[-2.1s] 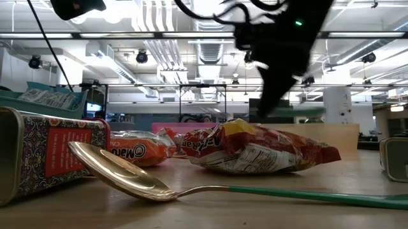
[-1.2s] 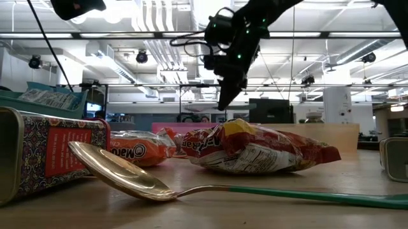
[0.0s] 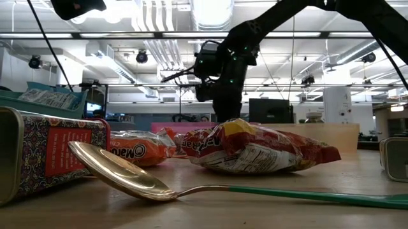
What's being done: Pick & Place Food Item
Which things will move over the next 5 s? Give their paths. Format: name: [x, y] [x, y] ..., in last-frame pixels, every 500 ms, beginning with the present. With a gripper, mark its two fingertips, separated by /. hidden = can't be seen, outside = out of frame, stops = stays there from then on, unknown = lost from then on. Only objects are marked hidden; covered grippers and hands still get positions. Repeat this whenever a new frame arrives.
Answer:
robot's right gripper: [219, 138]/[219, 139] [220, 140]/[220, 140] [220, 141]/[220, 141] [220, 140]/[220, 141] [219, 140]/[221, 142] [220, 137]/[223, 139] [233, 123]/[235, 126] [238, 83]/[239, 86] [275, 53]/[281, 55] [324, 74]/[330, 74] [361, 102]/[368, 100]

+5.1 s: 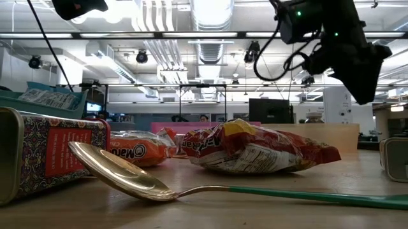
dark-handled spoon: hidden hidden hidden hidden hidden [402, 156] [385, 149] [337, 120] [286, 91] [247, 71] [220, 60]
robot's right gripper: [366, 104]/[372, 102] [386, 116]/[393, 113] outside outside outside outside outside [340, 125]/[341, 125] [274, 84]/[275, 85] [233, 72]/[234, 72] [217, 58]/[217, 59]

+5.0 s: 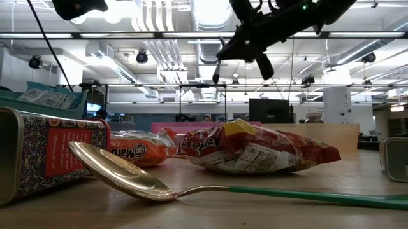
dark-handled spoon: [219, 60] [214, 39] hidden hidden hidden hidden hidden hidden hidden hidden hidden
robot's left gripper: [107, 10]/outside [138, 1]/outside outside outside outside outside outside outside outside outside outside
robot's right gripper: [217, 58]/[217, 58] [206, 15]/[206, 15] outside outside outside outside outside outside outside outside outside

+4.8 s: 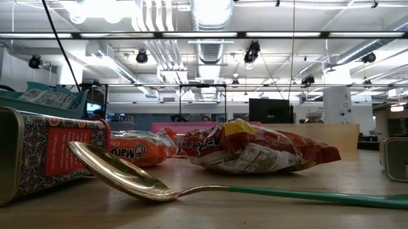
robot's right gripper: outside outside/[199, 9] outside outside outside outside outside outside outside outside [181, 2]/[181, 2]

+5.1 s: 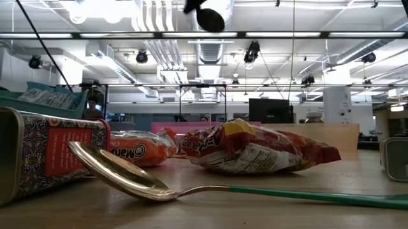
dark-handled spoon: [190, 4] [198, 50] [197, 35] hidden hidden hidden hidden hidden hidden hidden hidden
robot's right gripper: [185, 14]/[185, 14] [197, 61]/[197, 61] [203, 51]/[203, 51] [212, 25]/[212, 25] outside outside outside outside outside outside outside

